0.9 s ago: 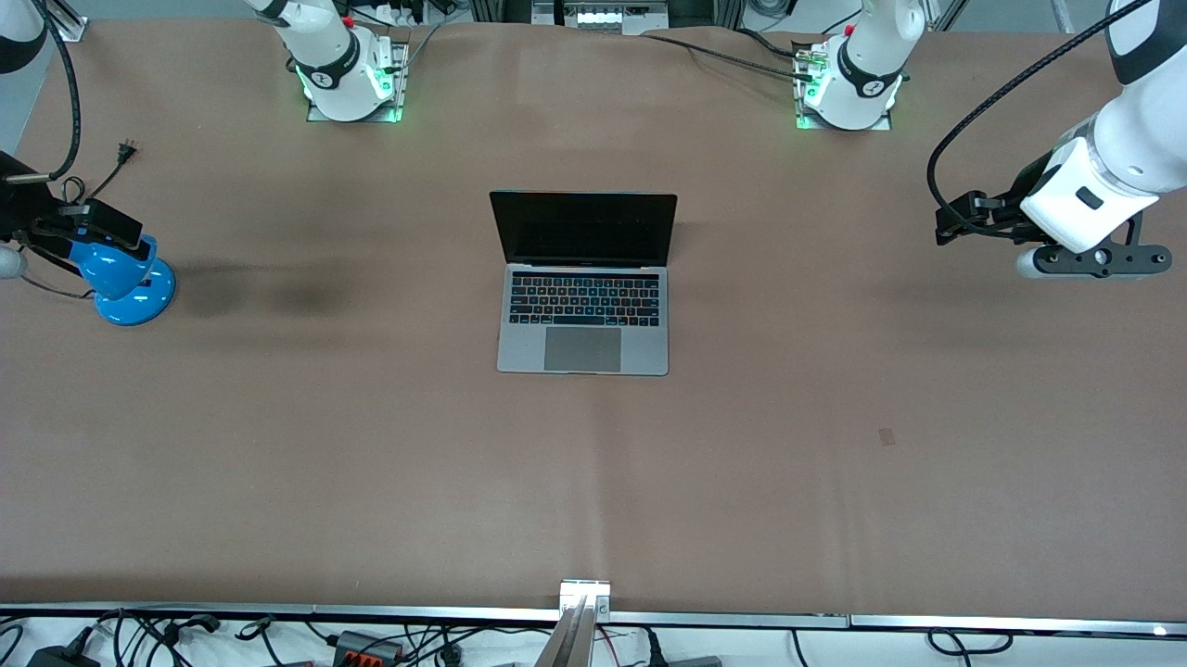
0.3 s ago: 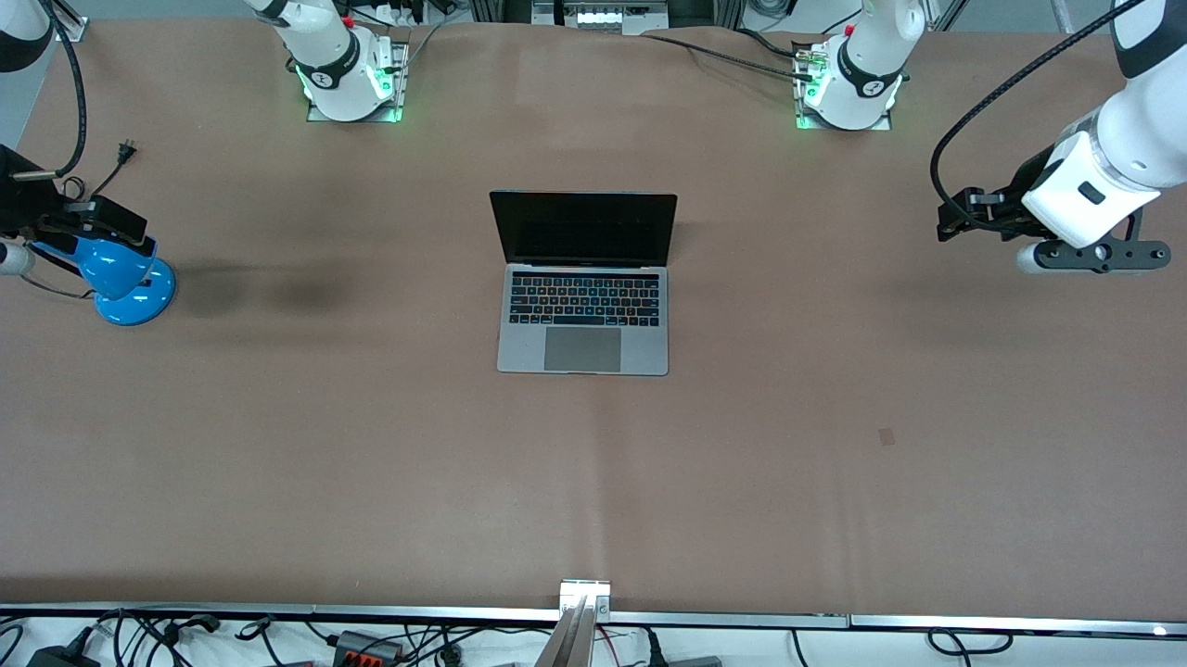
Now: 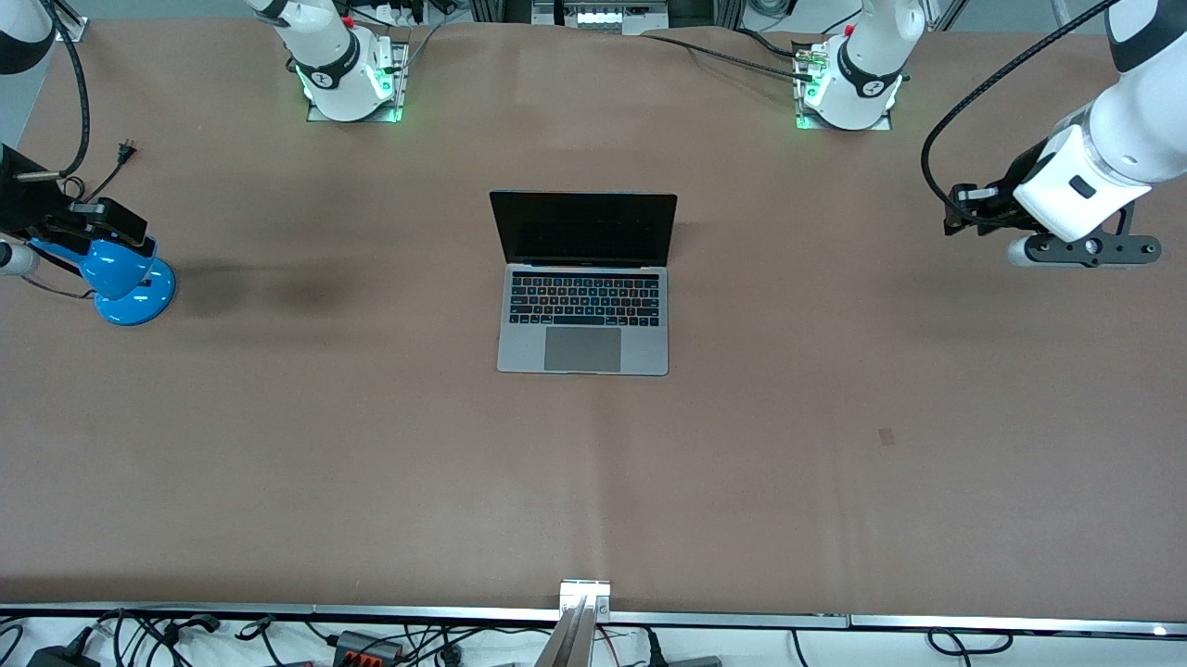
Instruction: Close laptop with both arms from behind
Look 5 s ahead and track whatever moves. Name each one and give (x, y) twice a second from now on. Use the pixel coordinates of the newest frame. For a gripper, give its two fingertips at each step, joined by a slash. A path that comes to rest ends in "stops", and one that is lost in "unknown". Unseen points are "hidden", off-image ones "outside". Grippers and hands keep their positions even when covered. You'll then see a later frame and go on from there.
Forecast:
silver laptop: (584, 282) (584, 282) (584, 282) (584, 282) (584, 282) (584, 285) (584, 294) (583, 308) (582, 318) stops
robot's left gripper: (945, 229)/(979, 229) (925, 218)/(926, 218) (815, 222)/(815, 222) (736, 186)/(737, 187) (677, 161)/(678, 161) (664, 171)/(665, 171) (650, 196)/(651, 196) (659, 247)/(660, 248) (658, 285)/(658, 285) (653, 307)/(654, 307) (648, 314)/(649, 314)
robot's right gripper: (88, 249)/(149, 251) (142, 248)/(147, 248) (281, 235)/(281, 235) (399, 197)/(400, 197) (482, 173)/(483, 173) (508, 190)/(508, 190) (505, 216)/(506, 216) (502, 257)/(503, 256) (507, 302)/(507, 302) (505, 334)/(506, 334) (513, 341)/(513, 341)

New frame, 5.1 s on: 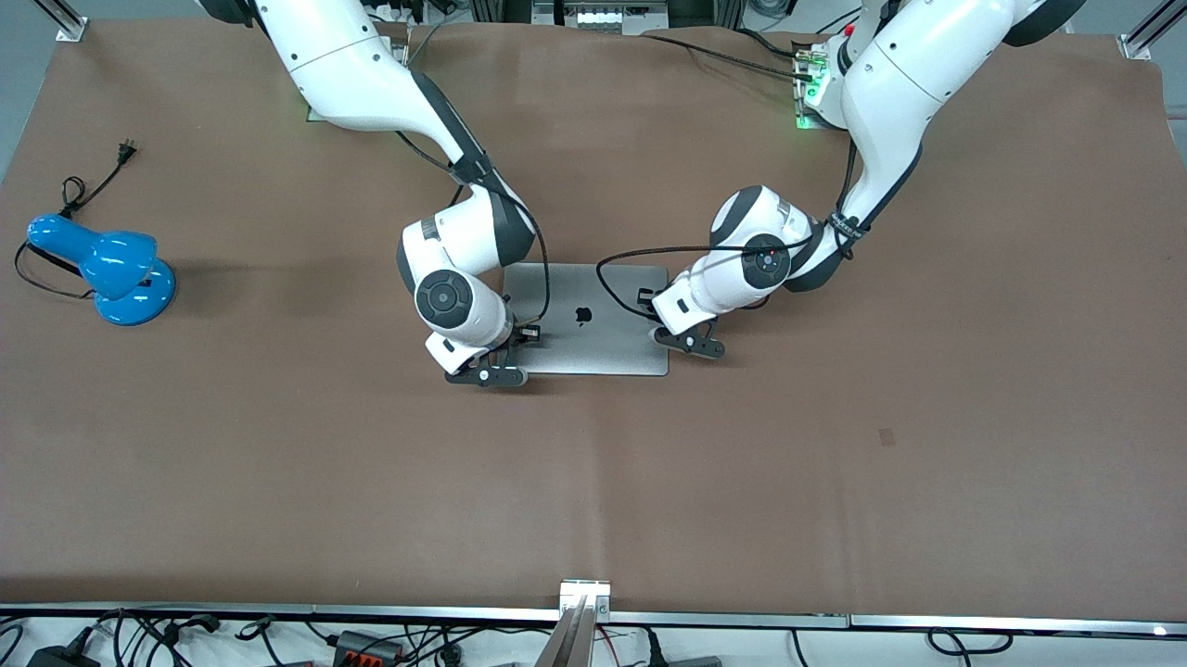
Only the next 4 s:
robot's left gripper: (648, 315)/(649, 315) (653, 320)/(654, 321) (716, 305)/(717, 305) (812, 259)/(812, 259) (927, 218)/(936, 219) (926, 220)/(984, 222) (929, 219)/(1002, 221) (932, 225)/(1004, 226) (923, 224)/(994, 227)
robot's right gripper: (513, 341)/(513, 341) (514, 343)/(514, 343) (442, 358)/(442, 358) (328, 351)/(348, 353) (237, 355)/(302, 365) (157, 353)/(221, 365) (64, 346)/(135, 352) (62, 308)/(135, 312) (83, 265)/(154, 269)

